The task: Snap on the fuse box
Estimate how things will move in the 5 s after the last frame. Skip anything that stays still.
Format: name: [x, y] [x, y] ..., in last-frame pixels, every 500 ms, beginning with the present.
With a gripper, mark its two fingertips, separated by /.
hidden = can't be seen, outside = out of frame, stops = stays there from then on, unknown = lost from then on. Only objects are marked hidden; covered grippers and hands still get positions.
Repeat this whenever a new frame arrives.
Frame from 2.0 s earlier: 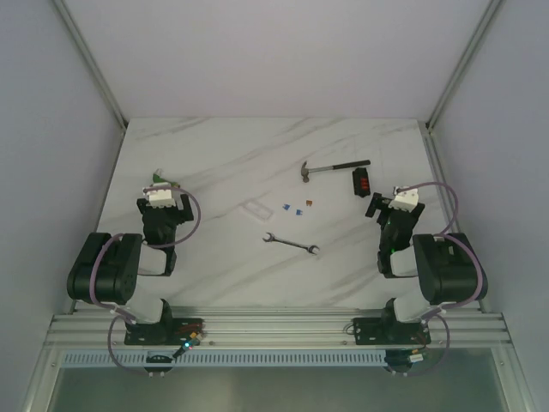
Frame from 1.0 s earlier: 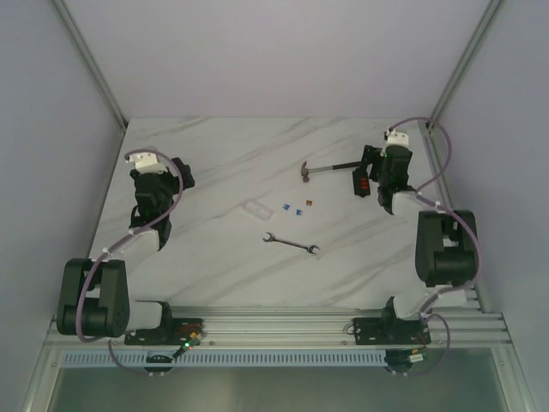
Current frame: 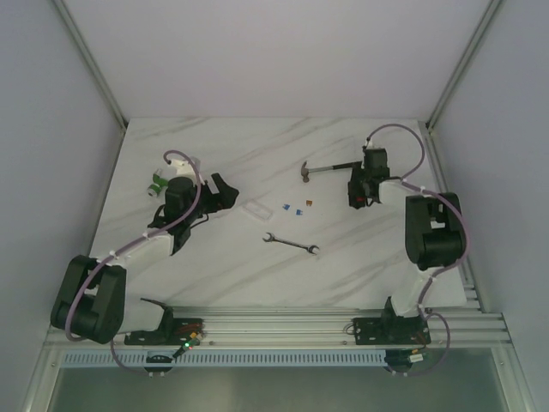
black fuse box: [356, 195] [332, 219] [306, 232] [295, 240] [294, 244] [293, 249] [293, 251] [290, 246] stops
steel wrench: [291, 244] [291, 244] [288, 247] [282, 252] [279, 254] [276, 256] [275, 257] stops
robot's left gripper: [215, 195]/[237, 191] [219, 196]/[240, 192] [219, 196]/[241, 192] [223, 199]/[244, 195] [231, 207]/[251, 205] [231, 211]/[252, 209] [230, 214]/[251, 211] [226, 215]/[248, 212] [219, 216]/[242, 212] stops
robot's right gripper: [352, 190]/[363, 191] [324, 214]/[339, 216] [287, 233]/[306, 233] [296, 198]/[319, 197] [286, 212]/[302, 210] [291, 237]/[307, 234] [300, 253]/[312, 250] [281, 259]/[289, 256] [270, 245]/[282, 238] [285, 207]/[297, 199] [284, 208]/[292, 201]

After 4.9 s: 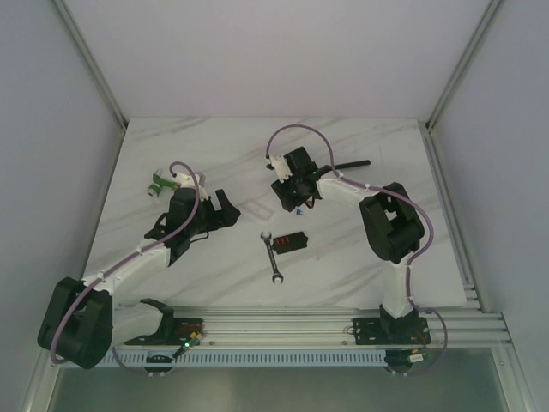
robot's left gripper: [215, 216]/[238, 212] [216, 217]/[239, 212] [217, 217]/[240, 213] [218, 218]/[241, 213] [218, 217]/[241, 212] [219, 218]/[241, 212] [233, 206]/[250, 201] [255, 195]/[263, 191] [261, 196]/[266, 193] [263, 200]/[266, 197] [266, 198]/[266, 198]
robot's right gripper: [284, 207]/[293, 200] [284, 206]/[290, 200] [284, 208]/[290, 202] [285, 210]/[291, 204] [284, 209]/[289, 204] [285, 208]/[289, 204] [285, 208]/[289, 204] [273, 205]/[277, 201] [268, 204]/[271, 200] stops

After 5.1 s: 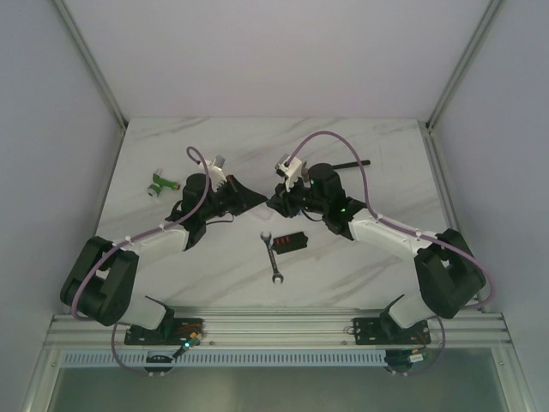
blue blade fuse: [267, 200] [265, 197] [260, 191] [258, 187] [257, 186] [262, 190] [271, 197] hidden hidden hidden hidden
robot's left gripper: [266, 198]/[266, 198] [263, 193]/[263, 193] [256, 188]/[256, 188] [254, 182]/[254, 182] [254, 181]/[254, 181] [253, 182]/[253, 182] [251, 203]/[254, 200] [258, 227]/[267, 223] [263, 239]/[274, 234] [268, 241]/[276, 237] [268, 243]/[276, 239]
robot's right gripper: [267, 203]/[271, 198] [263, 200]/[271, 191] [264, 191]/[269, 189] [260, 182]/[262, 182] [259, 181]/[260, 181] [259, 182]/[259, 182] [273, 194]/[274, 193] [293, 221]/[294, 221] [295, 233]/[296, 232] stops

